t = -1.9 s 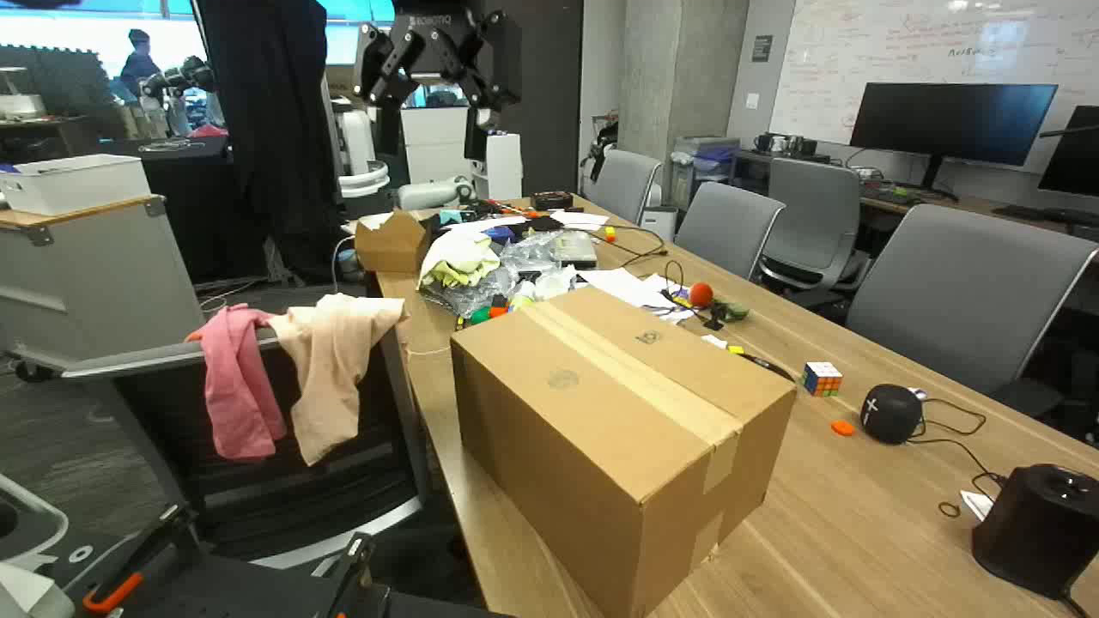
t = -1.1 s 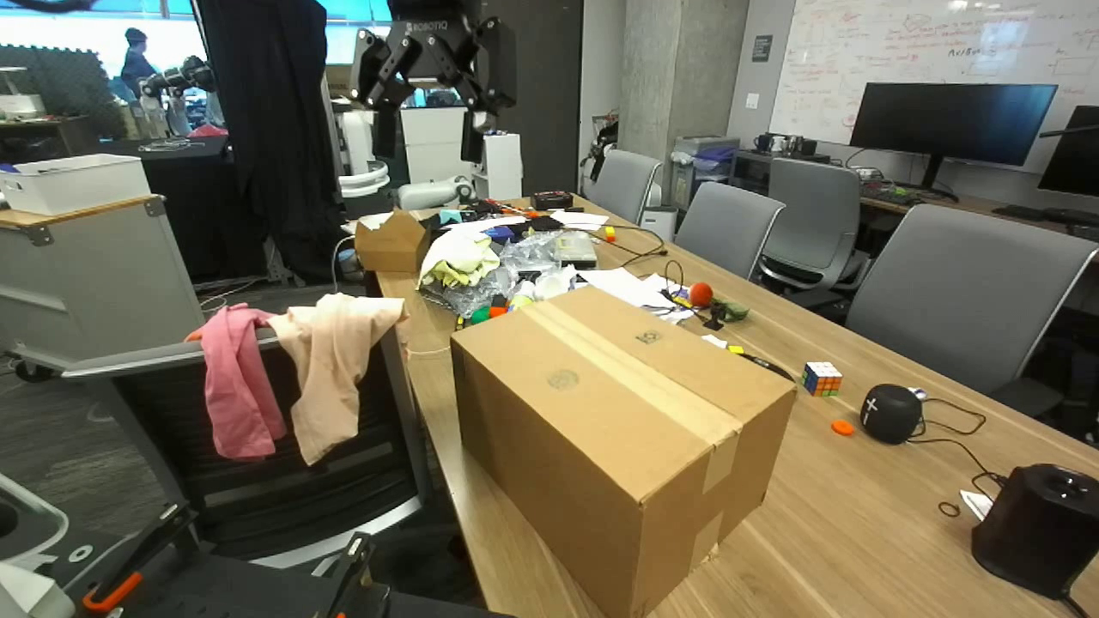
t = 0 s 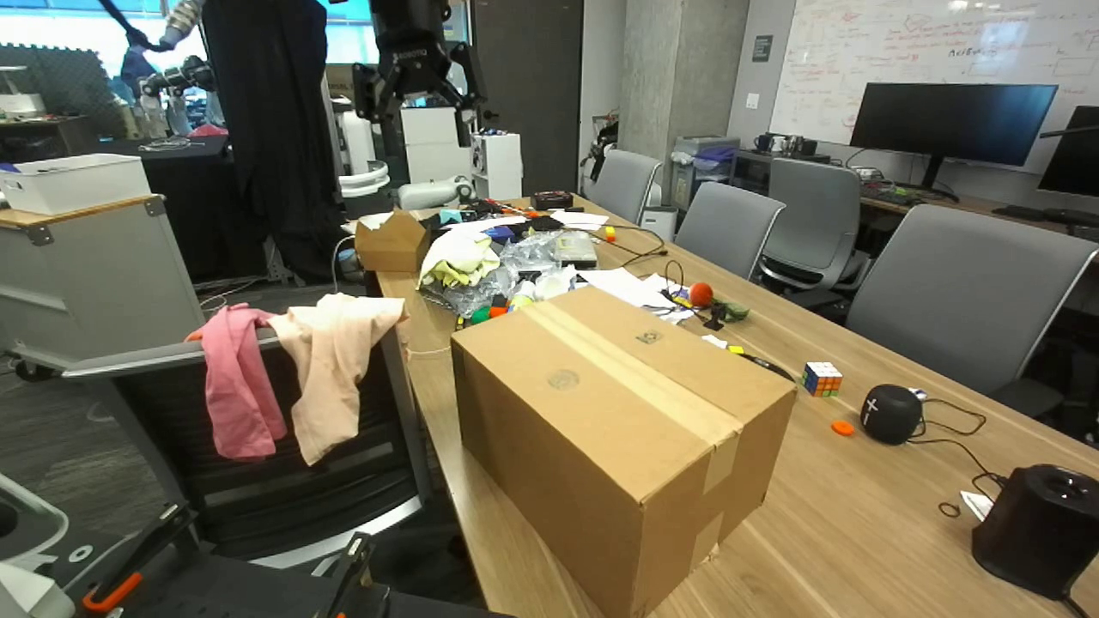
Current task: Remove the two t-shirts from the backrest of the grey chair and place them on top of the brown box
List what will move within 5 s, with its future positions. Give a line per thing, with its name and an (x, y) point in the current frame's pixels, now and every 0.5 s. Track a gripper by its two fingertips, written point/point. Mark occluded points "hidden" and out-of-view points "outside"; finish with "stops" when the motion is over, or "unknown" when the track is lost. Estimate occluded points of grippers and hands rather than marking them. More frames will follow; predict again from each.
peach t-shirt: (333, 366) (333, 366) (333, 366) (333, 366) (333, 366) (333, 366) (333, 366) (338, 364) (362, 350) (395, 330) (442, 282)
gripper: (462, 147)/(395, 157) (461, 173)/(403, 180) (464, 230)/(411, 232) (438, 241)/(388, 235) (412, 258)/(364, 252) (375, 291)/(330, 287) (370, 312)/(325, 309) (368, 313)/(338, 312) (362, 306)/(356, 306) (394, 282)/(389, 281) (441, 228)/(437, 227)

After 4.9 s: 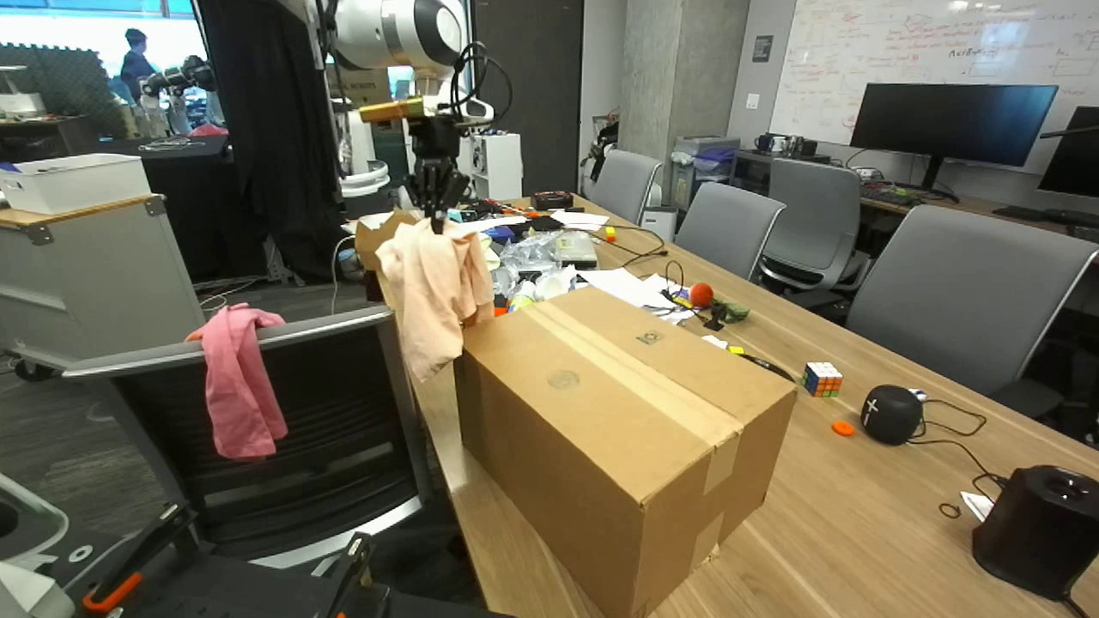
peach t-shirt: (434, 288) (493, 245) (543, 233) (572, 252) (574, 320) (574, 325) stops
gripper: (435, 235)/(430, 235) (486, 190)/(482, 190) (539, 179)/(535, 178) (574, 178)/(572, 176) (583, 174)/(579, 166) (553, 183)/(536, 171) (501, 198)/(471, 198) (481, 226)/(437, 235) (444, 265)/(399, 271) (400, 275)/(353, 276) (360, 278)/(309, 282)

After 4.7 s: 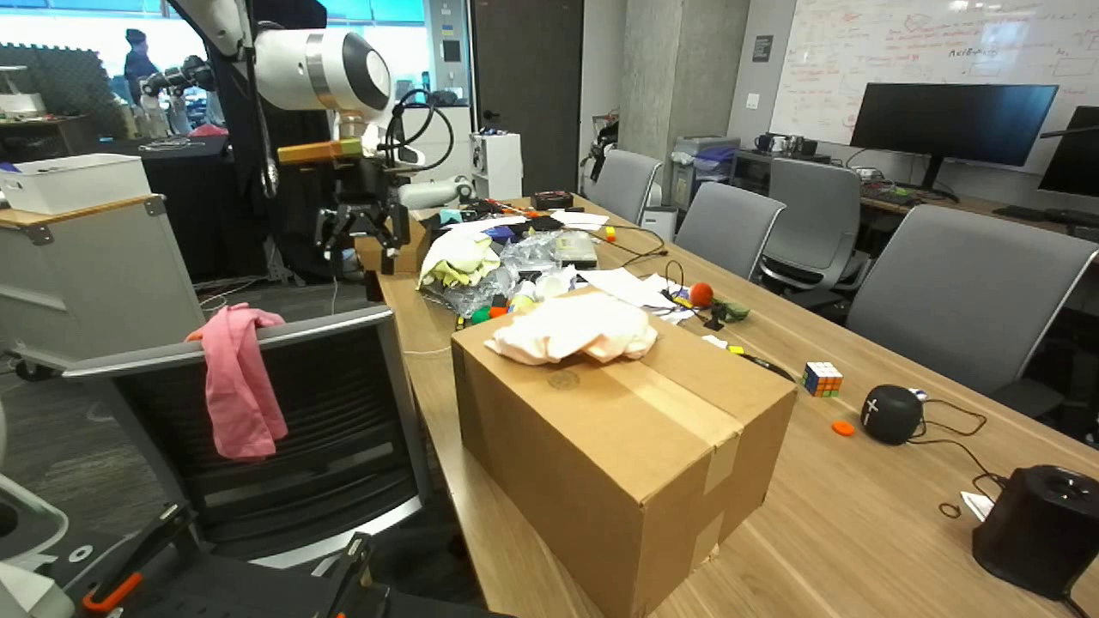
pink t-shirt: (239, 379) (240, 379) (242, 379) (239, 381) (237, 381) (237, 381) (236, 381) (234, 380) (238, 377) (258, 370) (286, 360)
gripper: (386, 275)/(339, 276) (345, 281)/(293, 287) (295, 297)/(238, 310) (275, 298)/(218, 313) (277, 289)/(221, 301) (269, 304)/(213, 312) (267, 310)/(211, 316) (276, 314)/(221, 321) (288, 311)/(234, 317) (287, 317)/(256, 320) (288, 312)/(282, 313)

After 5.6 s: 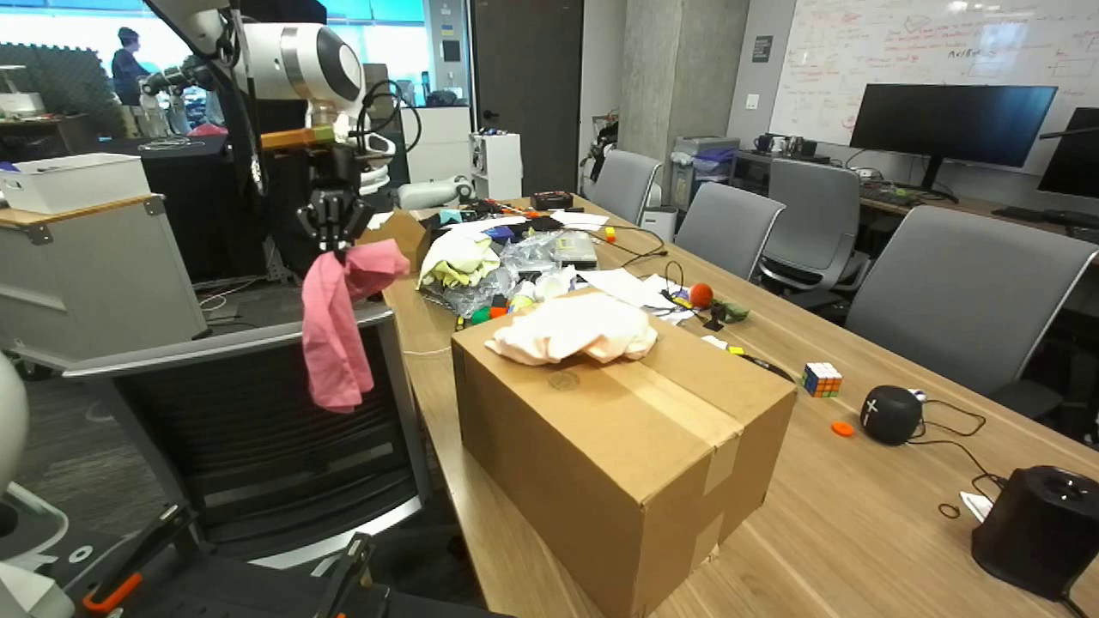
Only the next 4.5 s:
pink t-shirt: (342, 314) (393, 258) (462, 220) (533, 215) (544, 252) (555, 288) (565, 319) stops
gripper: (337, 267)/(332, 267) (388, 213)/(384, 213) (456, 183)/(453, 182) (532, 180)/(530, 178) (570, 183)/(569, 180) (569, 190)/(562, 178) (527, 220)/(505, 205) (493, 254)/(454, 251) (492, 286)/(444, 274) (478, 314)/(424, 298)

